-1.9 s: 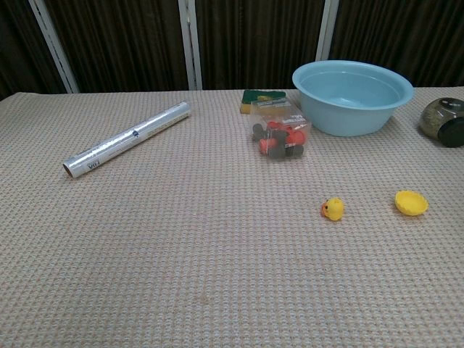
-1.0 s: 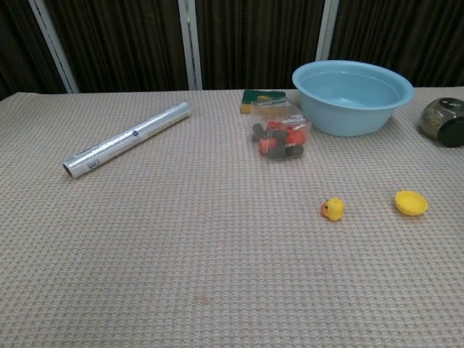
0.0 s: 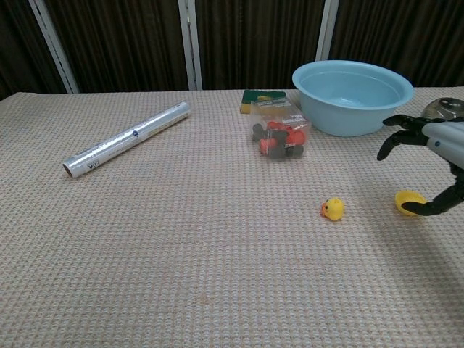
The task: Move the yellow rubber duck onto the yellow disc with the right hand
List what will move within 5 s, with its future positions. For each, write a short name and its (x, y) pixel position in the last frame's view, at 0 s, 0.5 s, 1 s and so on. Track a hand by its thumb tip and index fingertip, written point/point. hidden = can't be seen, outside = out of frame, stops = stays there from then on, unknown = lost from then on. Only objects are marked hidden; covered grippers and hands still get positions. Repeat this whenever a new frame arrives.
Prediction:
yellow rubber duck: (333, 209) (333, 209) (333, 209) (332, 208) (332, 208) (332, 208) (333, 209) (348, 200) (372, 192) (389, 197) (397, 198)
grey and black robot hand: (403, 206)/(379, 159) (365, 214)/(346, 175) (341, 218)/(325, 185) (340, 220)/(327, 191) (333, 224)/(321, 197) (335, 223)/(324, 197) (339, 220)/(329, 196) (356, 211)/(346, 188) (379, 205)/(369, 181) (396, 209)/(386, 185) (405, 211)/(394, 187)

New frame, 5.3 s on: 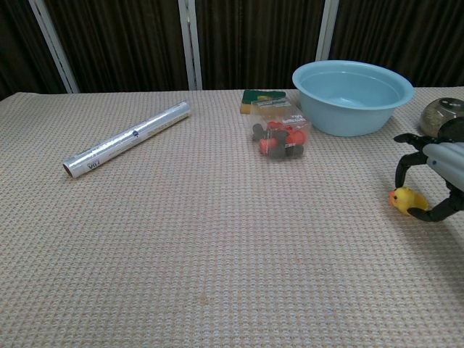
yellow rubber duck: (402, 198) (406, 196) (413, 191) (416, 190) (422, 192) (417, 198) (416, 198) stops
grey and black robot hand: (410, 210)/(399, 186) (414, 209)/(403, 185) (420, 203)/(409, 179) (422, 202)/(412, 178) (428, 205)/(419, 181) (423, 210)/(414, 187) (422, 210)/(413, 187) (422, 209)/(413, 186) (423, 217)/(408, 184) (439, 211)/(417, 161) (461, 189)/(439, 133)

